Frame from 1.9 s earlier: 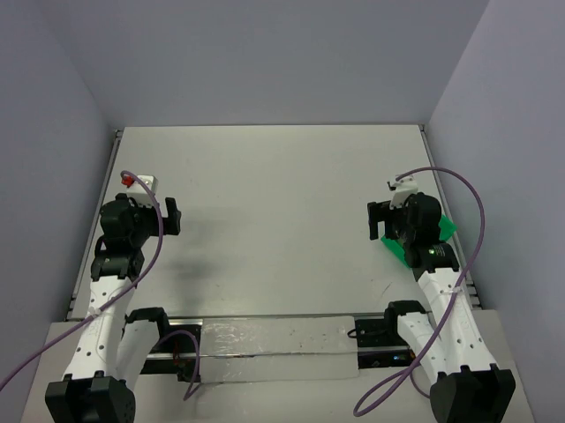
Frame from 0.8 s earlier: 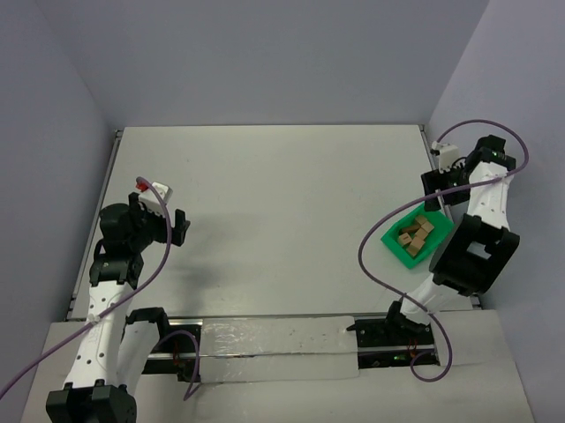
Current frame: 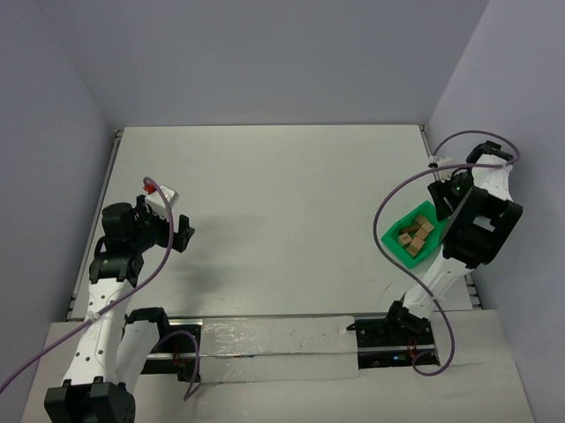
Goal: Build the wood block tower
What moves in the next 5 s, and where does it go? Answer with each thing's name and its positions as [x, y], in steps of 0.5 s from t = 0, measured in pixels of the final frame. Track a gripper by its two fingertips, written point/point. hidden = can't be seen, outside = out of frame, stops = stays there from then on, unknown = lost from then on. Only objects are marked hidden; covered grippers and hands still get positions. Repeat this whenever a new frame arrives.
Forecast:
green plastic bin: [418, 234] [418, 234] [416, 233] [405, 216] [361, 201] [317, 199] [301, 197] [293, 195] [287, 198] [278, 204] [276, 205]
wooden cube: [427, 227] [427, 227] [426, 227] [416, 210] [373, 195] [330, 193] hidden hidden hidden hidden [275, 335]
wooden cube: [421, 220] [421, 220] [421, 219] [412, 202] [362, 192] [314, 193] hidden hidden hidden hidden hidden
wooden cube: [412, 250] [412, 250] [409, 247] [398, 232] [355, 221] [311, 219] [297, 220] hidden hidden [284, 225] hidden
long wooden block: [410, 229] [410, 229] [409, 228] [399, 211] [351, 199] [305, 199] hidden hidden hidden hidden hidden
wooden block with cross notch: [404, 239] [404, 239] [402, 237] [391, 221] [346, 210] [303, 209] hidden hidden hidden hidden [286, 238]
wooden cube: [418, 243] [418, 243] [416, 242] [405, 226] [362, 213] [318, 211] hidden hidden hidden hidden hidden
wooden cube: [421, 234] [421, 234] [421, 233] [410, 216] [367, 202] [325, 200] hidden hidden hidden hidden hidden
robot's right gripper: [438, 220]/[453, 213] [430, 222]/[440, 217] [431, 220]/[433, 219] [427, 212]/[430, 211] [374, 178]/[376, 176] [330, 177]/[332, 175] [313, 177]/[315, 174] [298, 173]/[300, 171] [287, 181]/[288, 179] [271, 196]/[271, 194] [269, 197]/[269, 196]

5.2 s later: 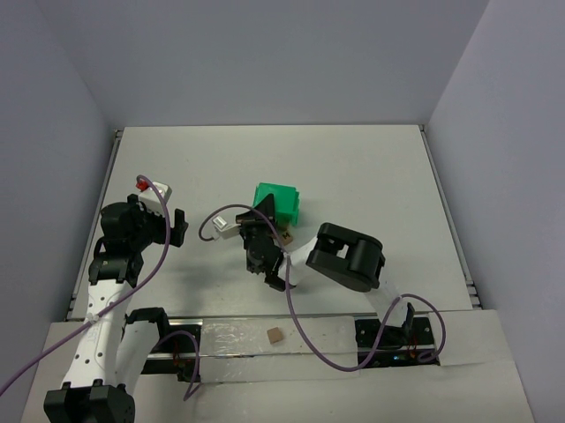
green plastic bin: [276, 204] [324, 195] [371, 186] [410, 203] stops
robot's left gripper: [158, 213]/[187, 223] [158, 213]/[187, 223] [164, 212]/[192, 225] [166, 212]/[193, 226] [172, 217]/[197, 233] [189, 218]/[206, 240] [245, 262]/[240, 292] [272, 314]/[252, 337] [287, 320]/[267, 337] [287, 332]/[268, 345] [276, 336]/[267, 342]
robot's right gripper: [270, 195]/[270, 193] [310, 143]/[312, 141] [388, 164]/[391, 162] [432, 197]/[435, 197] [425, 197]/[439, 197] [420, 190]/[448, 188] [397, 184]/[426, 177] [393, 193]/[421, 187] [392, 196]/[419, 191] stops

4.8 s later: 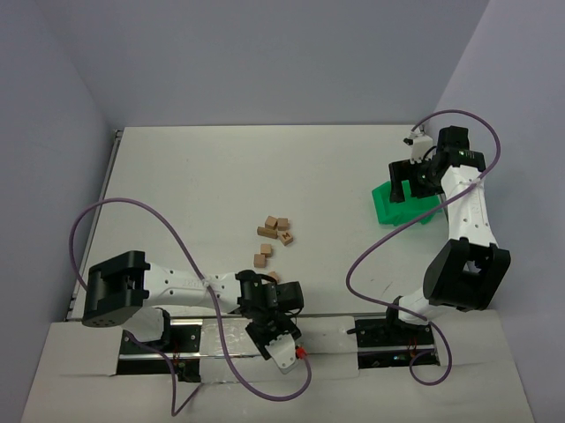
wooden cube: hidden hidden hidden [248, 226] [246, 209] [254, 209] hidden hidden hidden hidden hidden
robot's left gripper: [281, 334]/[265, 345] [276, 332]/[268, 339] [270, 278]/[268, 288] [246, 222]/[249, 230] [243, 204]/[246, 212] [255, 204]/[255, 213] [263, 215]/[262, 223] [268, 221]/[267, 229] [271, 223]/[269, 233] [273, 219]/[271, 231] [275, 220]/[274, 228]
robot's right gripper: [391, 200]/[418, 194] [391, 200]/[419, 194] [382, 188]/[410, 180] [359, 186]/[386, 173] [356, 193]/[381, 181] [355, 197]/[379, 184] stops

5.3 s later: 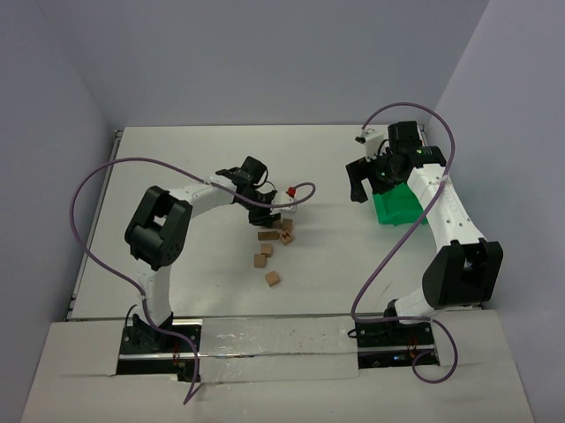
wooden cube: [276, 224] [268, 218] [267, 217] hidden hidden [267, 217] stops
wooden cube: [260, 261] [260, 261] [260, 261] [260, 261] [260, 261] [260, 261] [260, 261] [260, 261] [253, 258] [252, 253] [255, 248]
robot's left gripper: [273, 218]/[272, 226] [264, 212]/[264, 220] [265, 205]/[264, 224] [264, 197]/[264, 212] [263, 242]/[262, 259] [260, 248]/[260, 265] [258, 251]/[257, 268] [258, 257]/[257, 264] [249, 256]/[249, 264] [251, 246]/[251, 253] [253, 243]/[253, 251]
robot's right gripper: [352, 198]/[376, 186] [352, 198]/[375, 186] [350, 199]/[373, 187] [346, 201]/[369, 188] [344, 209]/[366, 196] stops

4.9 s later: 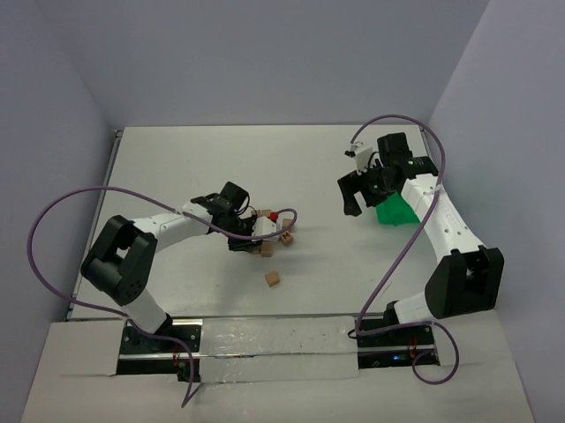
wooden cube: [266, 250] [266, 250] [266, 252] [266, 252] [266, 252] [267, 251] [268, 242] [269, 219] [266, 212] stops
wooden cube: [254, 248] [256, 249] [256, 252] [256, 252] hidden [256, 251] [257, 242] [259, 219] [257, 212] stops
robot's left gripper: [253, 243]/[252, 251] [254, 244]/[254, 253] [256, 243]/[254, 260] [262, 241]/[260, 257] [264, 244]/[263, 256] [264, 246]/[263, 255] [267, 233]/[266, 242] [265, 209]/[264, 218] stops

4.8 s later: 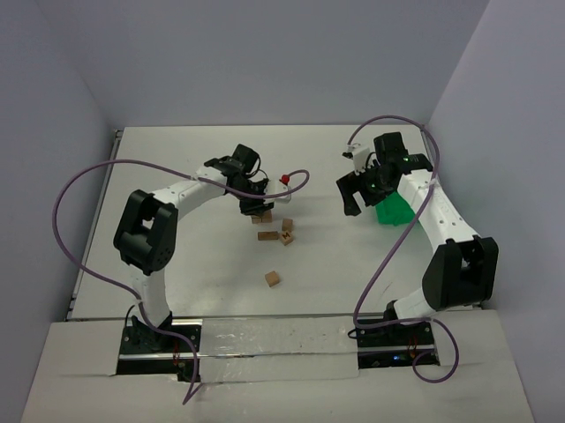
wooden cube: [287, 225] [287, 225] [287, 225] [287, 225] [287, 225] [287, 225] hidden [287, 225] [287, 225] [286, 226] [290, 238]
robot's left gripper: [263, 207]/[263, 215] [263, 208]/[262, 216] [263, 207]/[263, 215] [263, 206]/[263, 215] [264, 198]/[263, 218] [259, 183]/[261, 207] [246, 196]/[251, 221] [245, 201]/[250, 225] [245, 201]/[250, 226] stops
robot's right gripper: [345, 213]/[367, 199] [345, 213]/[367, 199] [345, 214]/[367, 200] [345, 214]/[367, 201] [345, 215]/[366, 201] [324, 221]/[343, 204] [292, 242]/[306, 222] [285, 239]/[298, 218] [280, 236]/[291, 215] [279, 237]/[288, 217] [283, 251]/[290, 235]

